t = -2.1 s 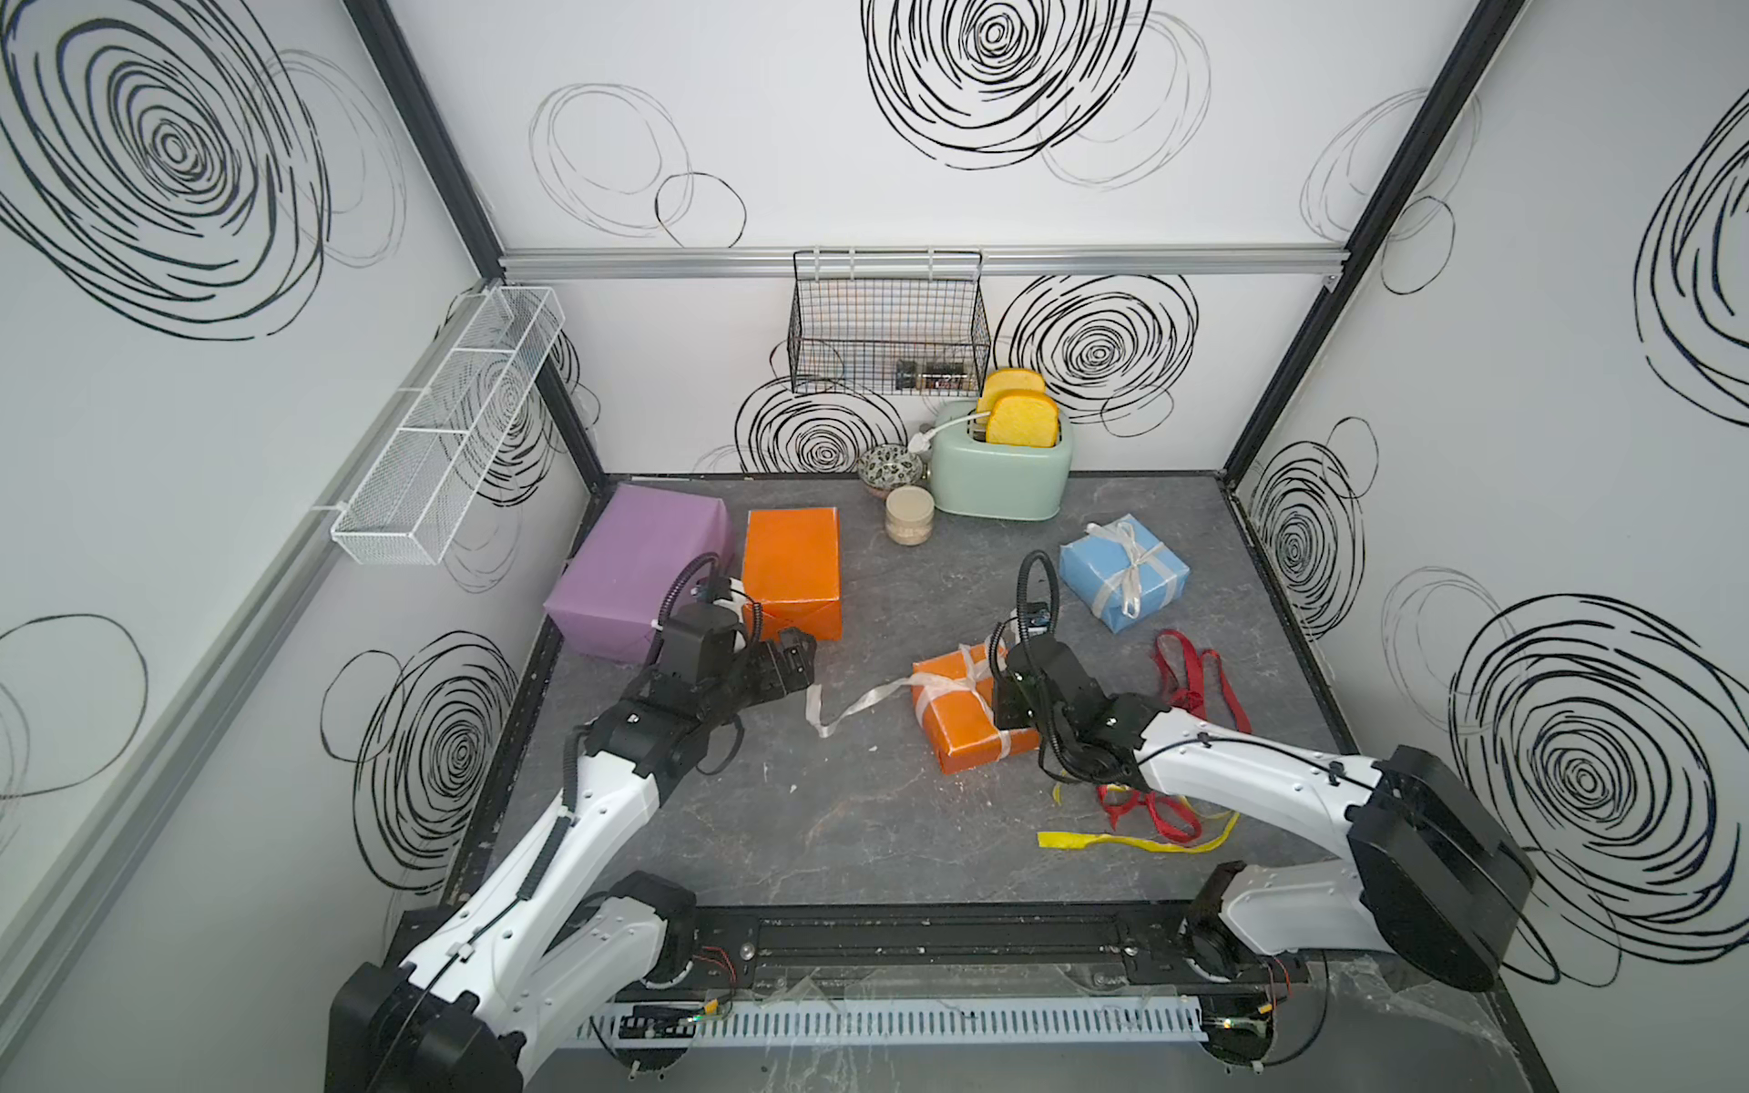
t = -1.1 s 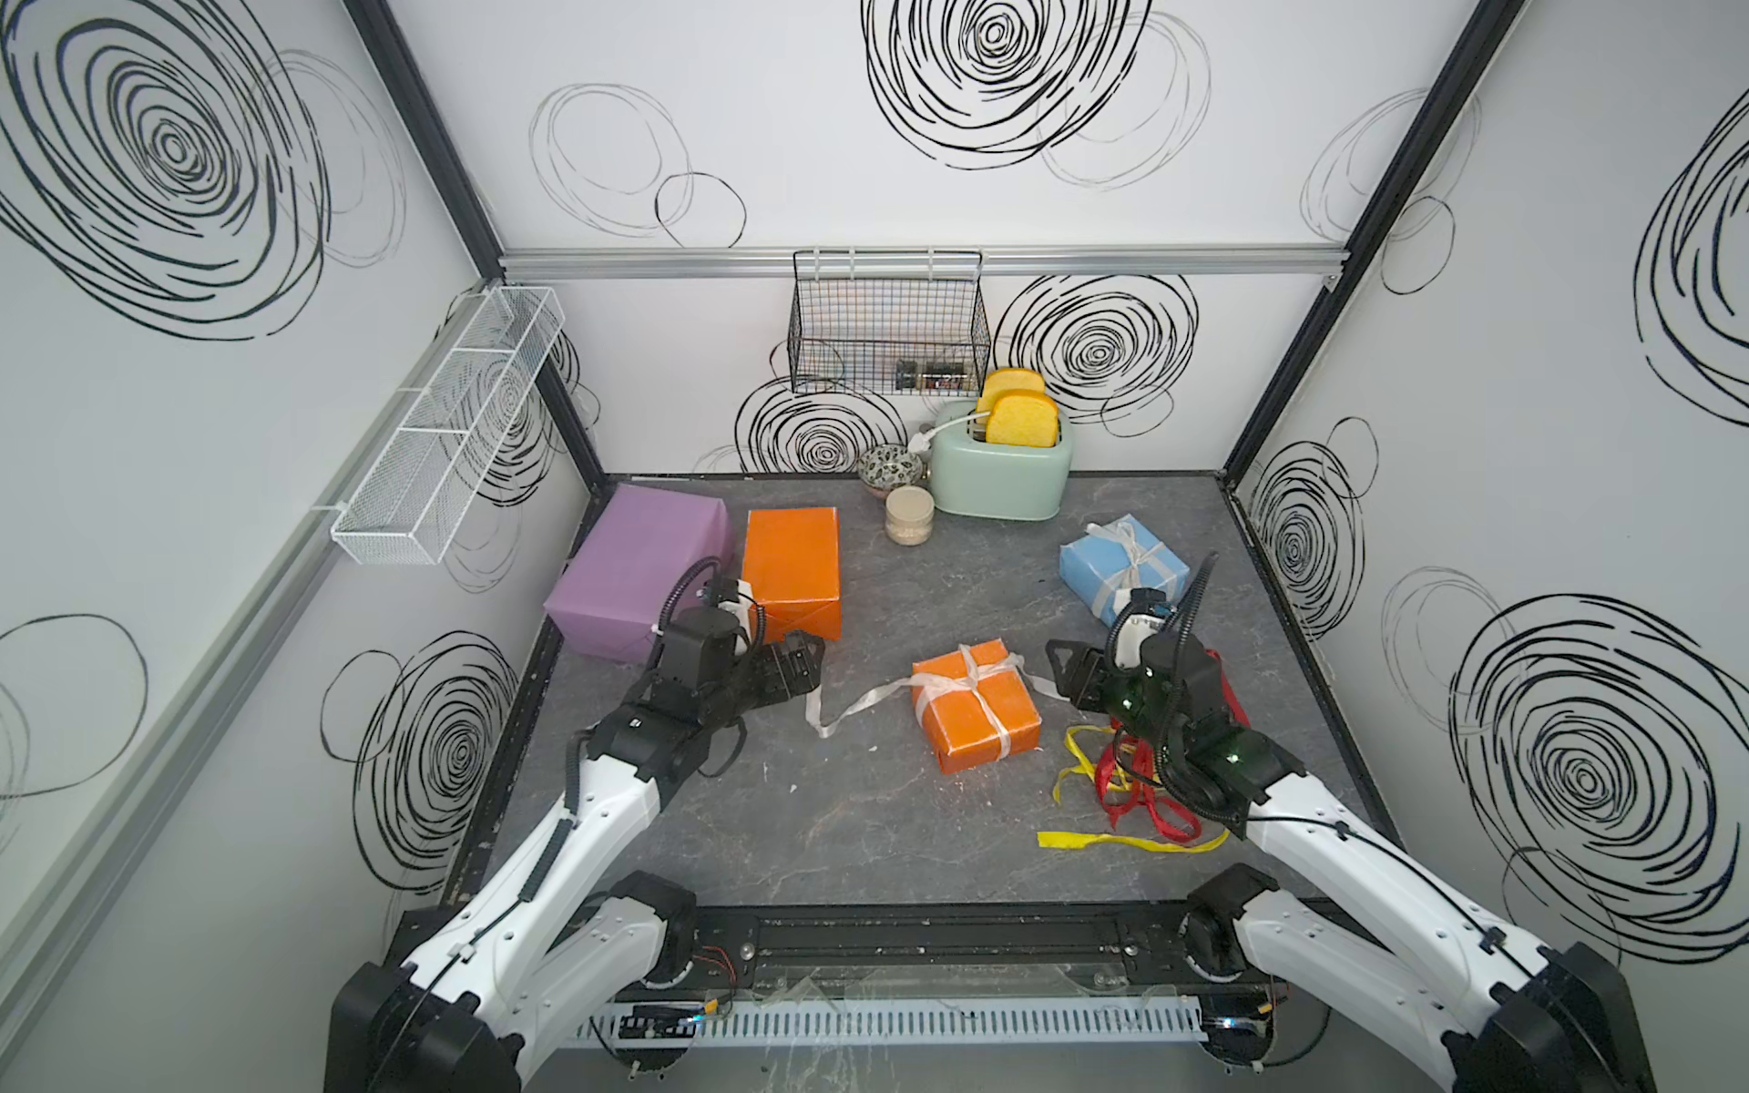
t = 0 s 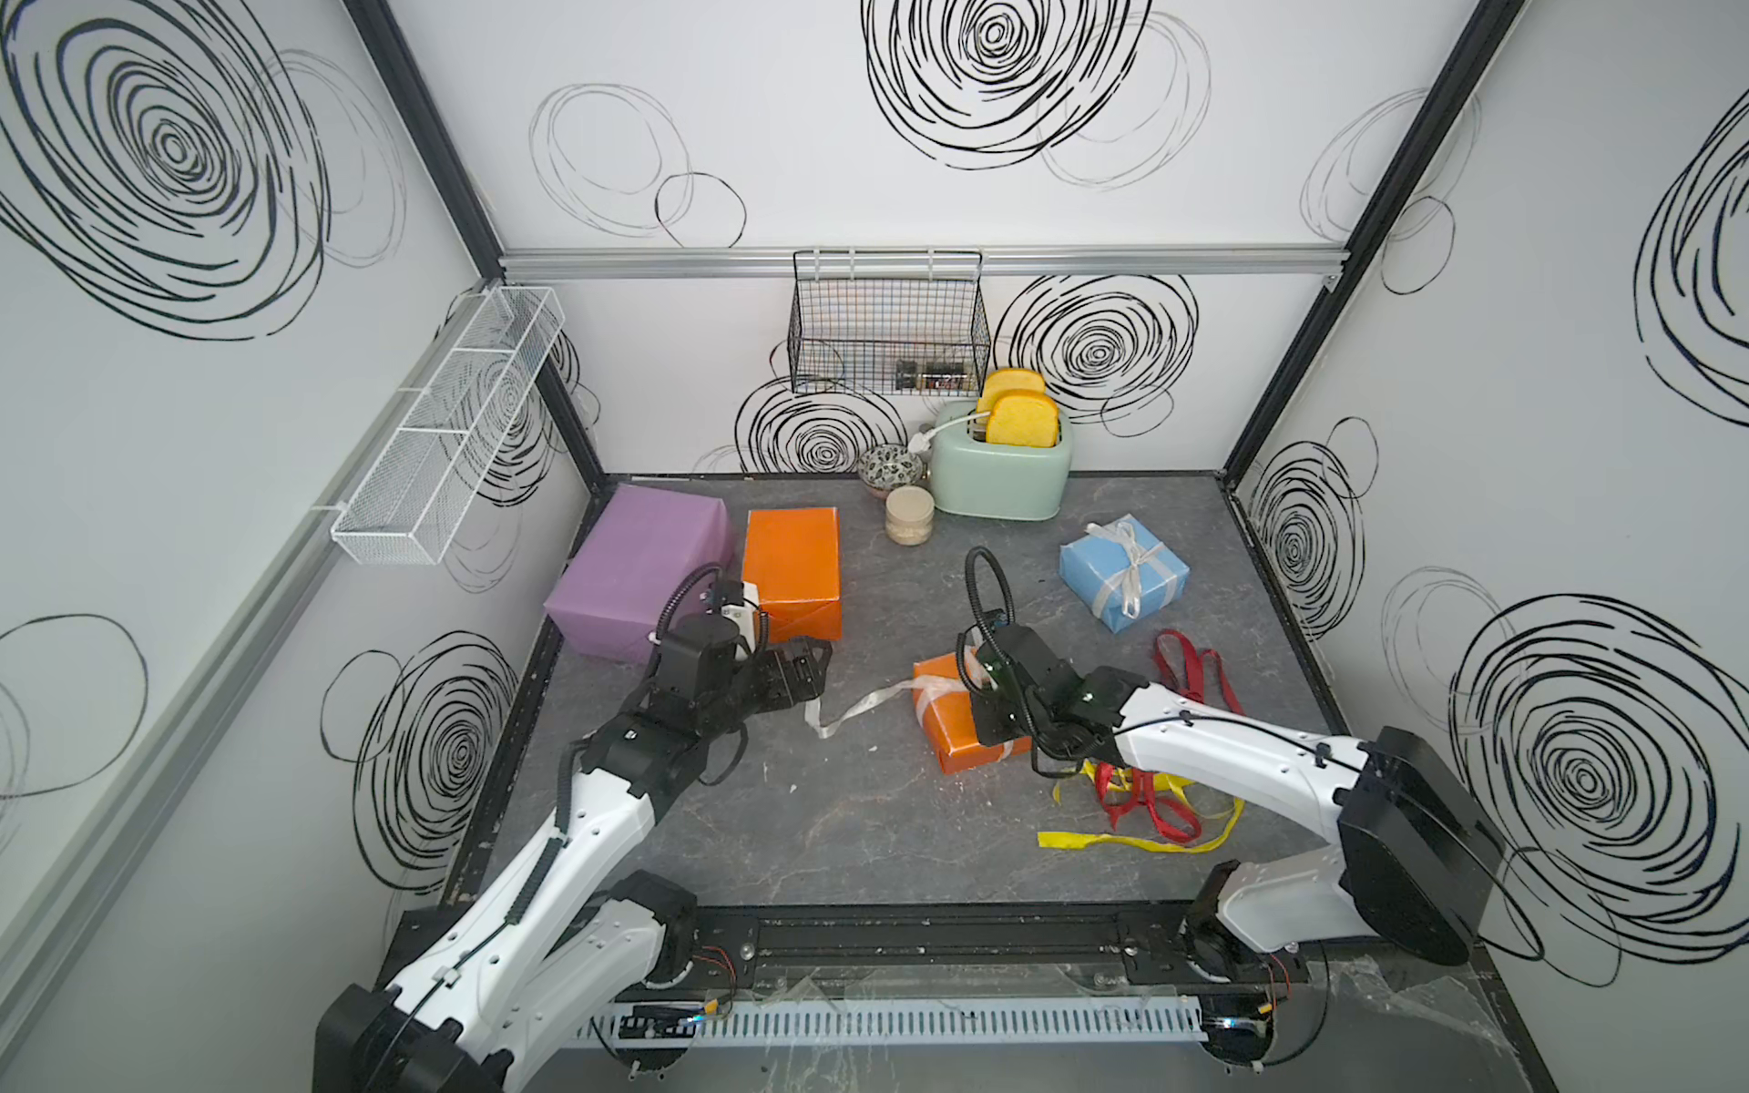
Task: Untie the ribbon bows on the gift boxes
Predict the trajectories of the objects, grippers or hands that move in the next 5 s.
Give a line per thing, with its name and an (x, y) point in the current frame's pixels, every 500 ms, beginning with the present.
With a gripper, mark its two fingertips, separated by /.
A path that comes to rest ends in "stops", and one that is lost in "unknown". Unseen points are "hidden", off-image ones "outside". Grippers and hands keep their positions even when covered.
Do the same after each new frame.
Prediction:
small orange gift box: (976, 705) (957, 696) (935, 681) (938, 678) (948, 680) stops
robot's left gripper: (772, 660)/(831, 649) (762, 656)/(821, 642) (765, 657)/(824, 643) (849, 695)/(906, 700) (907, 715)/(968, 731) (945, 695)/(988, 707) (943, 693)/(961, 698) (944, 686)/(945, 686) (930, 679)/(957, 685) (952, 684)/(954, 685) (926, 674)/(927, 674)
robot's right gripper: (983, 702)/(985, 702) (928, 677)/(930, 676) (938, 711)/(939, 711) (919, 760)/(928, 756) (1004, 681)/(1024, 683) (1027, 620)/(1046, 634) (1013, 631)/(1030, 643) (984, 631)/(1005, 637) (990, 627)/(1014, 633) stops

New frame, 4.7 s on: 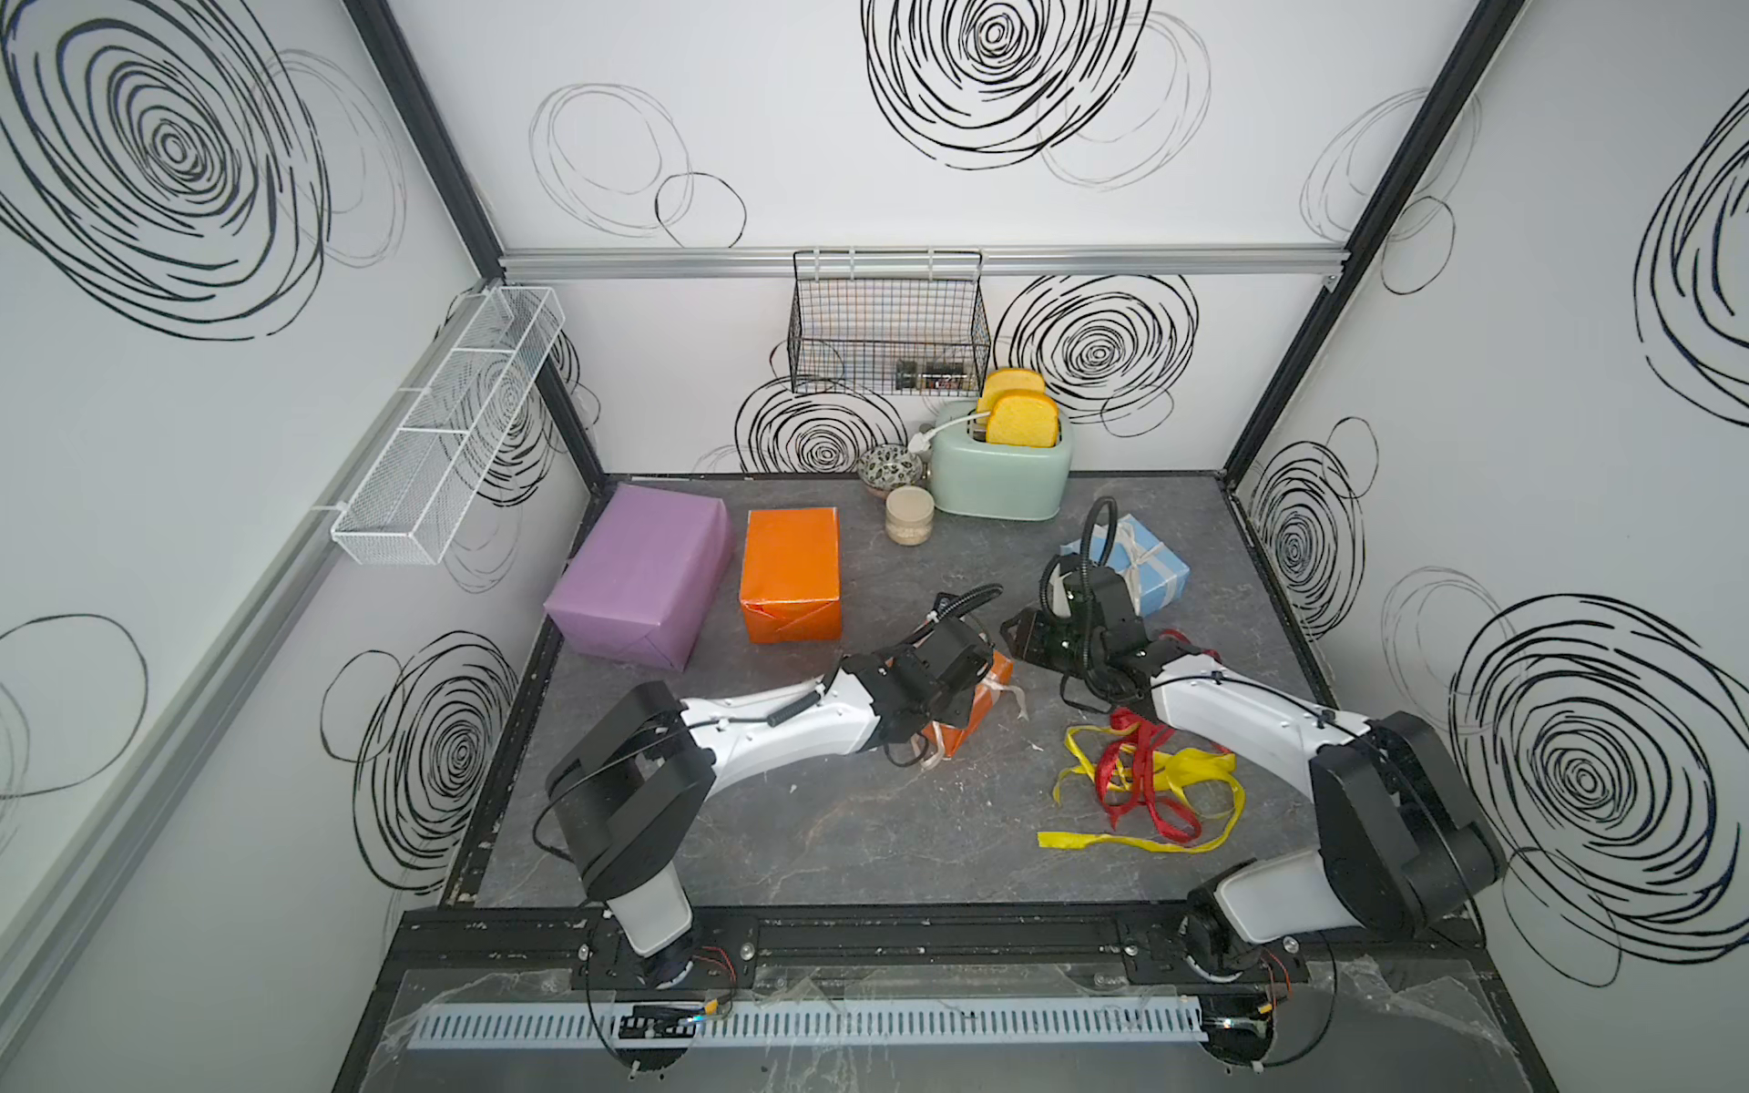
small orange gift box: (954, 689) (948, 683) (937, 683) (935, 688) (932, 691) (930, 689) (934, 686) (937, 681) (924, 661) stops
long white ribbon: (957, 689) (951, 680) (924, 678) (900, 682) (881, 685) (868, 686) (869, 686) (872, 683) (852, 689) (849, 692) (839, 702)
robot's left gripper: (948, 680)/(949, 680) (904, 671)/(905, 671) (853, 688)/(855, 688) (817, 694)/(818, 693) (796, 704)/(797, 703) (780, 716)/(780, 716) (775, 725)/(776, 725) (767, 735)/(768, 735) (747, 746)/(764, 736) (745, 705)/(808, 683) (764, 628)/(830, 619)
robot's right gripper: (1001, 629)/(1024, 636) (993, 632)/(1019, 639) (964, 645)/(999, 646) (931, 648)/(970, 639) (910, 663)/(948, 645) (906, 655)/(944, 636) (919, 639)/(953, 627) (947, 615)/(981, 618) (961, 612)/(992, 619) (967, 600)/(1001, 605) (915, 646)/(942, 641)

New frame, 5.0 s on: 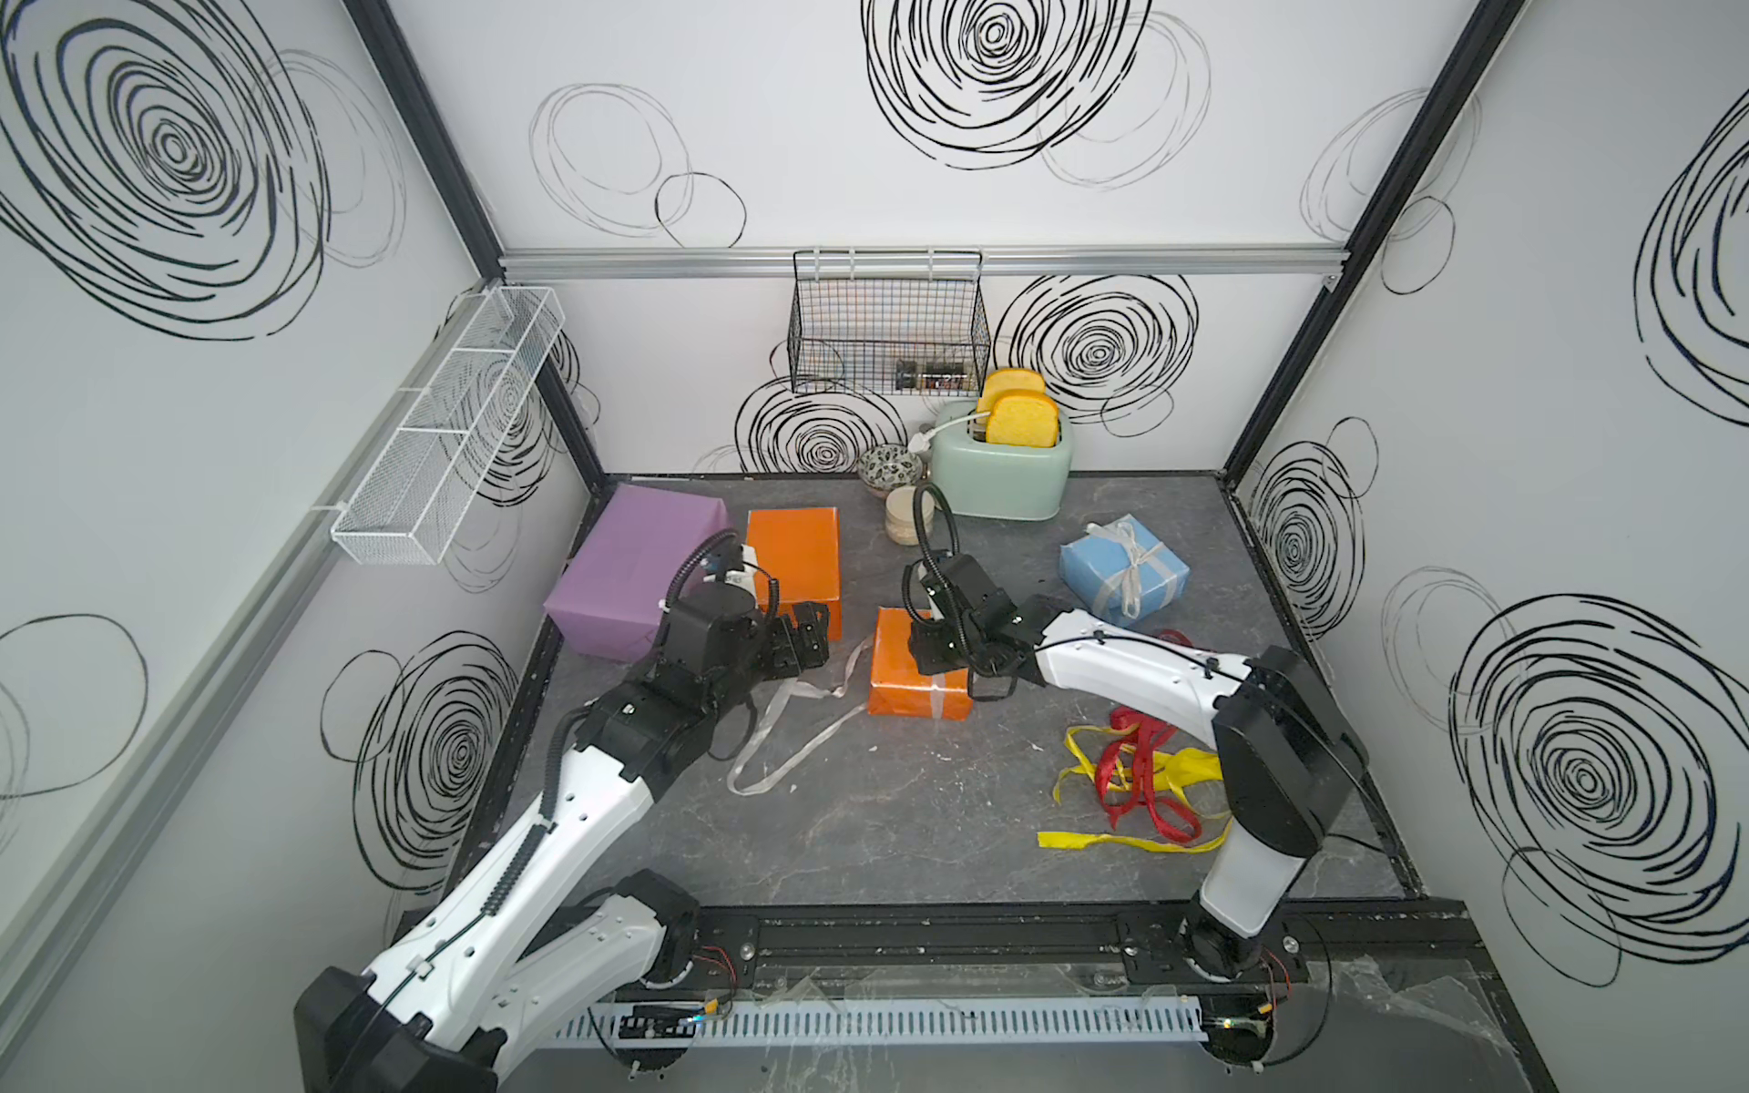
long white ribbon: (839, 702) (839, 702) (856, 698) (905, 660) (937, 615) (956, 600) (973, 591) (982, 592) (984, 596) (1012, 599) (1044, 615)
robot's left gripper: (763, 624)/(829, 613) (764, 671)/(826, 663) (768, 668)/(830, 662) (781, 673)/(844, 671) (792, 676)/(855, 678) (942, 670)/(1006, 694) (973, 640)/(996, 646) (979, 594)/(981, 594) (989, 501)/(991, 501) (1057, 478)/(1058, 478) (1051, 619)/(1069, 627)
robot's right gripper: (912, 644)/(941, 639) (934, 641)/(938, 640) (942, 630)/(943, 630) (940, 546)/(941, 547) (958, 471)/(959, 471) (992, 457)/(993, 457) (1003, 470)/(1004, 470) (1034, 495)/(1035, 495) (1037, 504)/(1038, 505) (1046, 498)/(1047, 499) (1098, 480)/(1099, 480)

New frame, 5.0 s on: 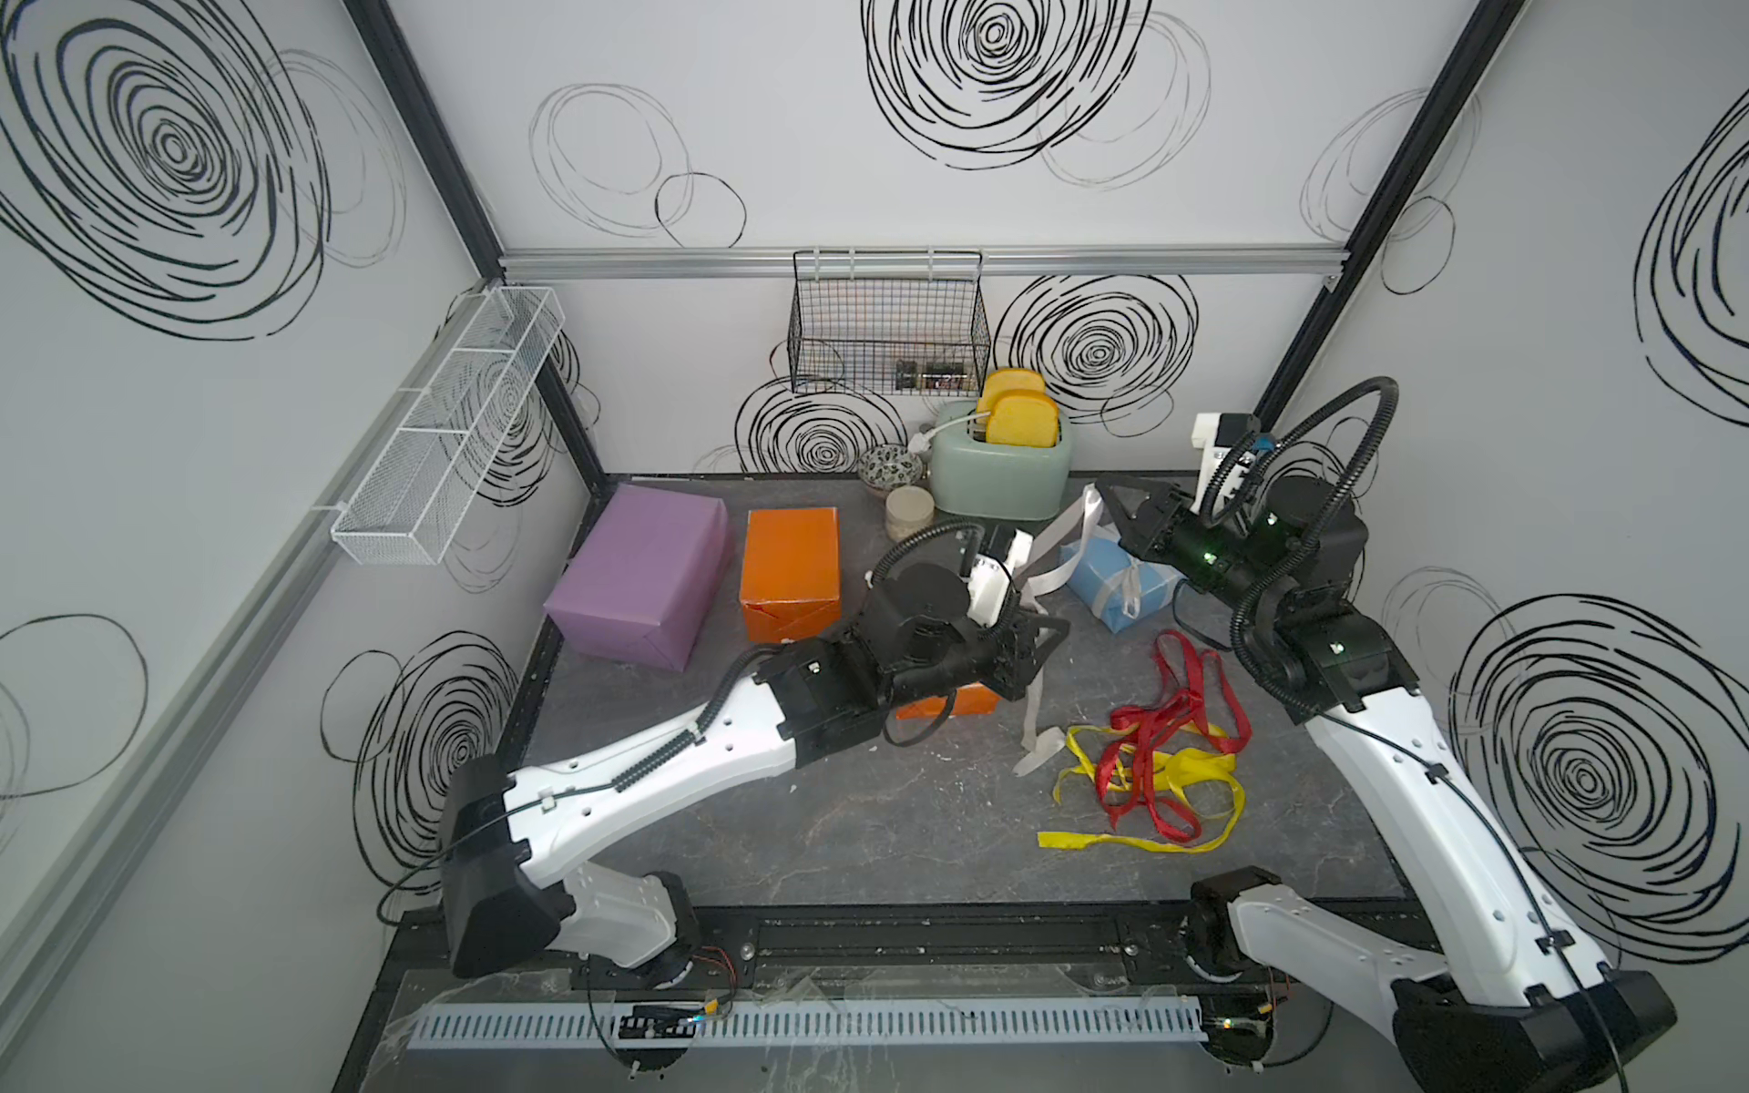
long white ribbon: (1044, 615) (1047, 656) (1042, 651) (1041, 649) (1041, 647) (1046, 637) (1062, 613) (1085, 620) (1154, 665) (1185, 727) (1142, 770)
robot's left gripper: (1051, 619)/(1069, 627) (1004, 666)/(1068, 699) (942, 610)/(1006, 637) (986, 586)/(1035, 631) (1010, 582)/(1047, 618) (1028, 585)/(1029, 586) (997, 492)/(998, 493) (1080, 424)/(1081, 425) (1278, 586)/(1280, 588) (1372, 650)/(1373, 651) (1221, 709)/(1221, 710)
robot's right gripper: (1098, 480)/(1099, 480) (1105, 499)/(1106, 499) (1099, 509)/(1100, 510) (1095, 509)/(1096, 509) (1095, 509)/(1096, 510) (1096, 509)/(1097, 509) (1122, 506)/(1123, 506) (1132, 510)/(1134, 511) (1285, 428)/(1287, 428) (1388, 438)/(1390, 439) (1222, 600)/(1224, 601)

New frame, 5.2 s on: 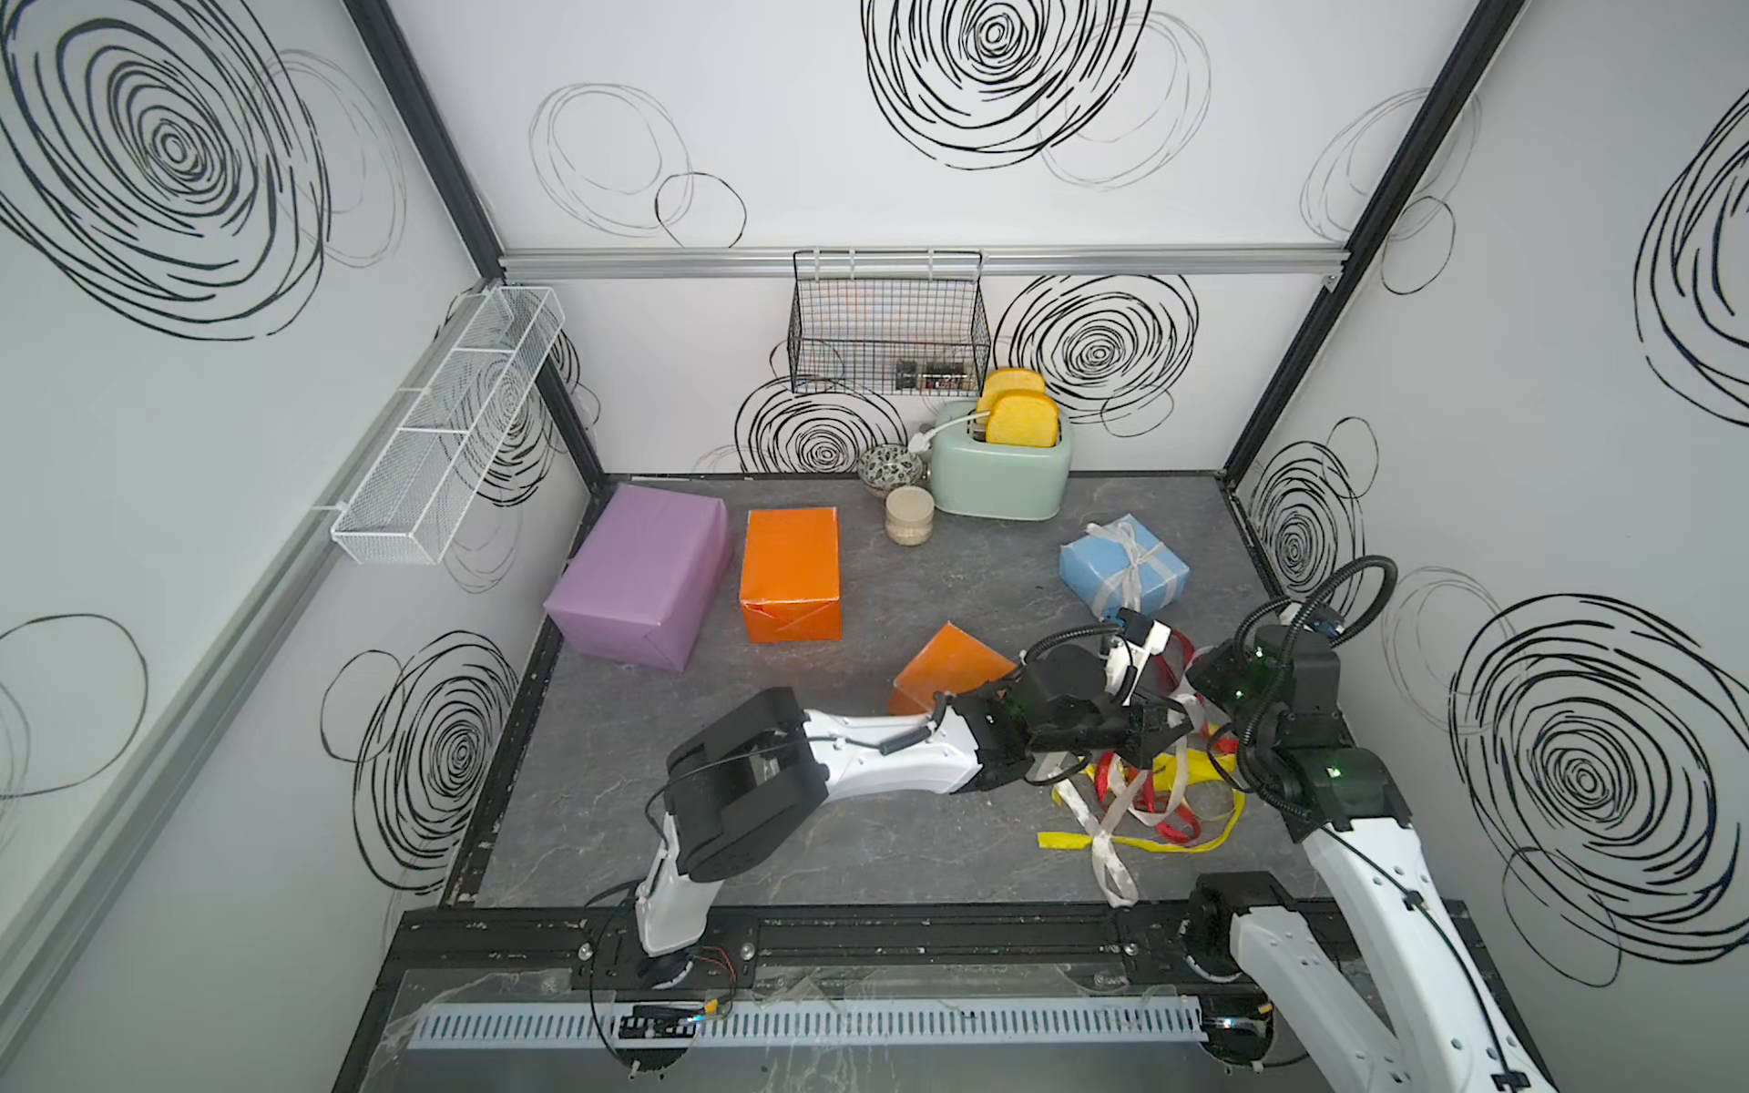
small orange gift box: (959, 691) (959, 691) (959, 691) (959, 691) (958, 691) (944, 677) (914, 642) (887, 601) (864, 579) stops
robot's left gripper: (1203, 719)/(1204, 719) (1135, 728)/(1158, 736) (1086, 738)/(1151, 766) (1085, 700)/(1154, 732) (967, 574)/(1041, 591) (753, 599)/(822, 595) (753, 624)/(819, 619) (756, 623)/(822, 620) (759, 624)/(825, 621) (764, 625)/(829, 623) (774, 623)/(836, 622)
robot's right gripper: (1220, 651)/(1221, 652) (1199, 731)/(1200, 733) (1194, 709)/(1226, 770) (1227, 668)/(1261, 732) (1040, 625)/(1097, 641) (960, 707)/(1021, 695) (910, 685)/(969, 683) (890, 603)/(944, 605) (865, 583)/(917, 573) (1062, 477)/(1113, 501) (1174, 505)/(1213, 549)

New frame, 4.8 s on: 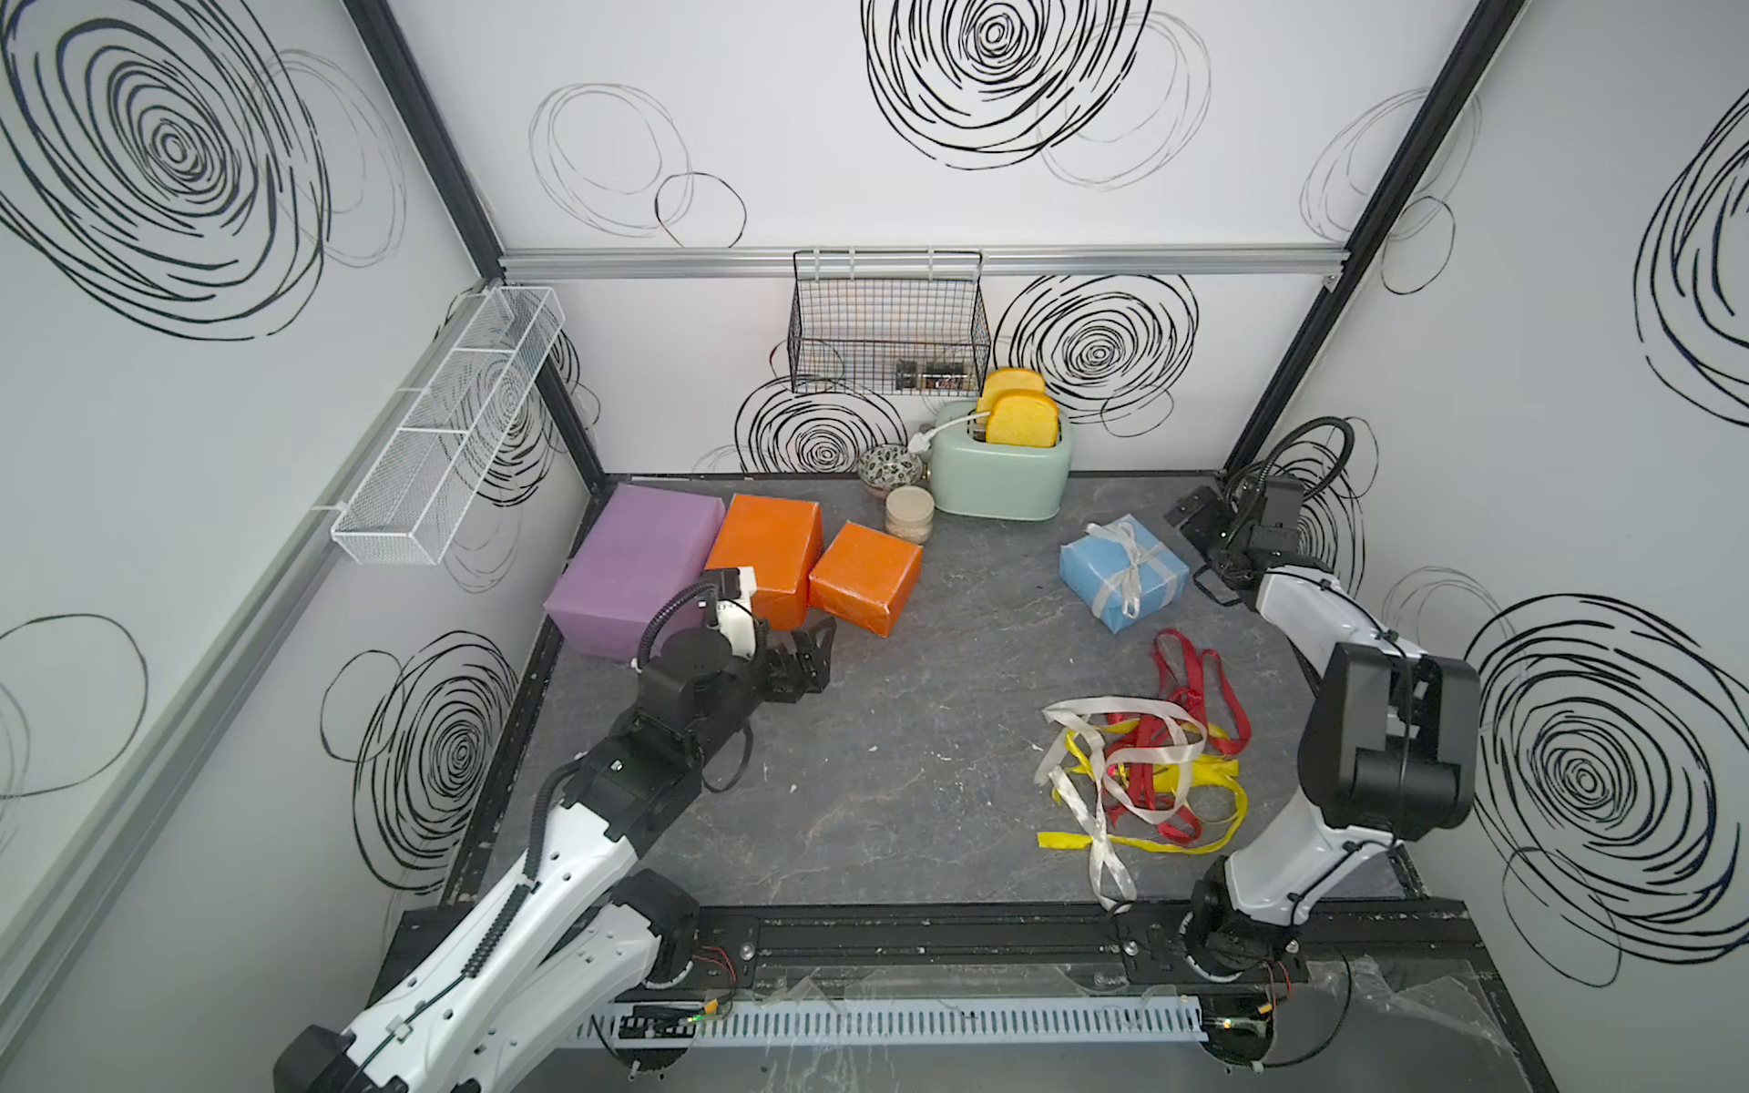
blue gift box with white bow: (1123, 571) (1107, 574) (1019, 620) (932, 695) (914, 721) stops
robot's left gripper: (770, 623)/(833, 622) (777, 621)/(839, 621) (779, 622)/(840, 622) (778, 624)/(840, 624) (785, 638)/(846, 638) (886, 699)/(936, 723) (901, 696)/(930, 718) (898, 689)/(921, 706) (896, 694)/(915, 708) (906, 702)/(907, 703) (912, 696)/(913, 697)
robot's right gripper: (1177, 501)/(1217, 546) (1122, 517)/(1163, 554) (1022, 555)/(1069, 582) (912, 623)/(965, 631) (911, 641)/(967, 640) (994, 693)/(1019, 692) (995, 684)/(1005, 683) (993, 686)/(1001, 685) (990, 687)/(998, 686) (986, 693)/(994, 692) (951, 689)/(965, 687)

